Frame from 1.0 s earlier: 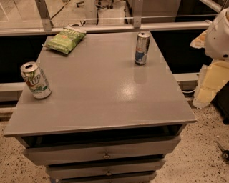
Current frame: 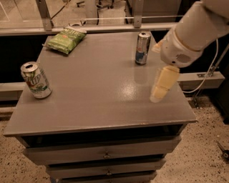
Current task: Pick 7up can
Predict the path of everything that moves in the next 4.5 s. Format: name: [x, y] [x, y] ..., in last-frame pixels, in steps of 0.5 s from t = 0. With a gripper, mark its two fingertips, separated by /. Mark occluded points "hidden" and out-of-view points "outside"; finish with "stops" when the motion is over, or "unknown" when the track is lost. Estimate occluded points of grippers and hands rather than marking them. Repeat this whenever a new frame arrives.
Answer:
robot gripper: [155, 100]/[153, 49] [118, 95]/[121, 50] [106, 93]/[110, 50] [96, 93]/[103, 51] [74, 93]/[83, 53] [57, 94]/[65, 56] [46, 95]/[54, 58] [38, 95]/[46, 60] [26, 92]/[36, 65] [25, 86]/[32, 64]

